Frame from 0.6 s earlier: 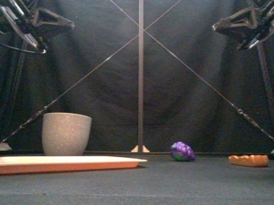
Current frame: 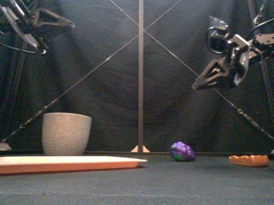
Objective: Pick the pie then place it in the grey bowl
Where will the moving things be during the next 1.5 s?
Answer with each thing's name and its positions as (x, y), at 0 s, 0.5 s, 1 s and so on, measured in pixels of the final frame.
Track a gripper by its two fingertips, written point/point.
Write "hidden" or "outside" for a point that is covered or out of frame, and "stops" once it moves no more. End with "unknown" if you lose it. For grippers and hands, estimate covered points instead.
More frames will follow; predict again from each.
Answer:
left gripper: (74, 26)/(73, 29) (74, 29)/(73, 32) (74, 33)/(73, 36) (73, 36)/(72, 39)
right gripper: (194, 88)/(193, 86) (233, 119)/(229, 112) (256, 141)/(246, 132) (256, 148)/(239, 140)

